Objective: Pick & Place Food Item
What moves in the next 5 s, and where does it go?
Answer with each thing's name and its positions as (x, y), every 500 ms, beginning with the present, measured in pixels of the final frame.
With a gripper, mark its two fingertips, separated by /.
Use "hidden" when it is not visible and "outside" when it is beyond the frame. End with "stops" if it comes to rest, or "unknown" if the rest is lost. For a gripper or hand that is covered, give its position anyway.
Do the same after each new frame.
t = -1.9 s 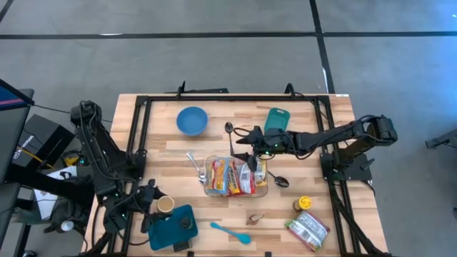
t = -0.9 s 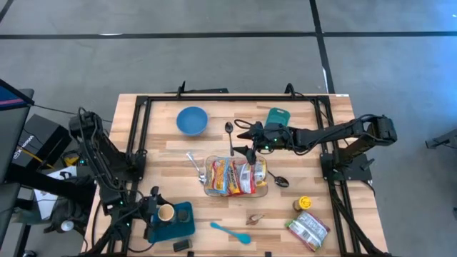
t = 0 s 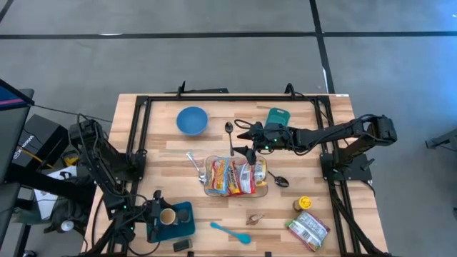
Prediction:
robot's left gripper: (177, 210)/(176, 226) (177, 210)/(176, 226) (177, 211)/(176, 227) (176, 214)/(174, 230) (174, 200)/(173, 216) (172, 175)/(174, 191) (179, 153)/(187, 166) (191, 153)/(197, 165) (204, 157)/(205, 171) (205, 154)/(207, 166) (205, 154)/(207, 165)
robot's right gripper: (233, 148)/(237, 137) (233, 148)/(237, 137) (233, 148)/(237, 137) (233, 148)/(237, 137) (233, 148)/(237, 137) (233, 148)/(237, 137) (233, 151)/(236, 140) (233, 155)/(236, 143) (233, 155)/(236, 143) (240, 154)/(242, 141) (258, 169)/(260, 157)

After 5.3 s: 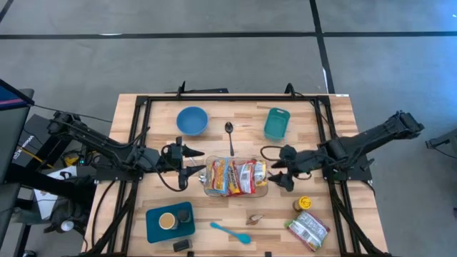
robot's right gripper: (268, 179)/(272, 168) (285, 187)/(293, 179) (292, 196)/(302, 189) (293, 199)/(304, 191) (296, 204)/(306, 194) (298, 207)/(309, 197) (298, 208)/(309, 199) (296, 208)/(306, 200) (297, 209)/(308, 200) (296, 210)/(306, 202) (293, 209)/(303, 201)

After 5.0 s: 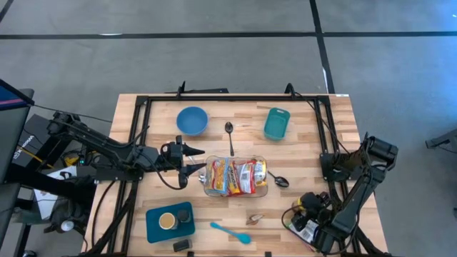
robot's right gripper: (293, 209)/(303, 201) (290, 205)/(300, 197) (287, 202)/(296, 194) (287, 200)/(296, 192) (291, 204)/(300, 196) (288, 204)/(297, 197) (287, 202)/(296, 195) stops

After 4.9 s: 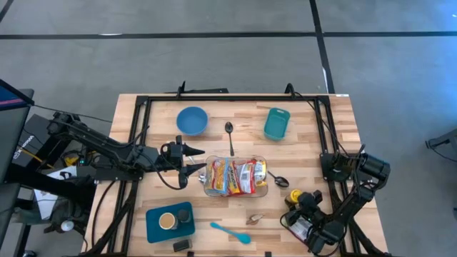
jar with yellow lid: (294, 198) (296, 198) (298, 196) (292, 188) (279, 182) (263, 178) (248, 171) (238, 161) (231, 160) (230, 163) (230, 166)
robot's left gripper: (205, 152)/(207, 163) (205, 152)/(207, 163) (205, 152)/(207, 163) (205, 152)/(207, 163) (205, 152)/(207, 163) (205, 152)/(207, 163) (205, 152)/(207, 163) (205, 152)/(207, 163) (207, 154)/(209, 165) (211, 155)/(213, 167) (218, 155)/(219, 171)
robot's right gripper: (286, 199)/(293, 194) (288, 198)/(295, 192) (289, 194)/(297, 188) (282, 187)/(290, 180) (273, 180)/(280, 171) (254, 183)/(259, 172) (241, 179)/(245, 168) (233, 167)/(236, 157) (225, 169)/(226, 158) (227, 172)/(228, 161) (227, 175)/(228, 165)

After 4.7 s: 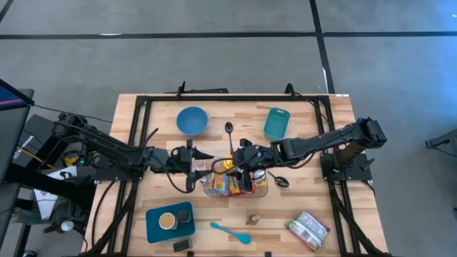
robot's left gripper: (214, 158)/(215, 171) (220, 156)/(220, 173) (229, 158)/(230, 177) (232, 156)/(232, 175) (233, 157)/(233, 175) (238, 157)/(238, 176) (239, 158)/(239, 177) (238, 158)/(239, 177) stops

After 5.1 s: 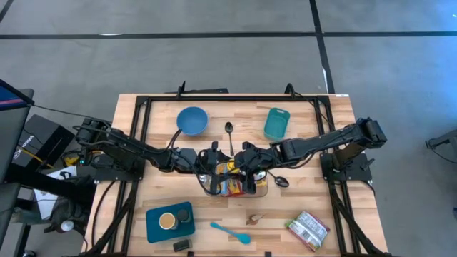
robot's right gripper: (232, 178)/(232, 167) (232, 178)/(232, 167) (232, 178)/(232, 166) (233, 179)/(233, 167) (236, 177)/(236, 165) (237, 177)/(237, 165) (236, 178)/(236, 166) (236, 178)/(236, 166) (236, 177)/(236, 164) (244, 177)/(243, 164) (248, 173)/(249, 159)

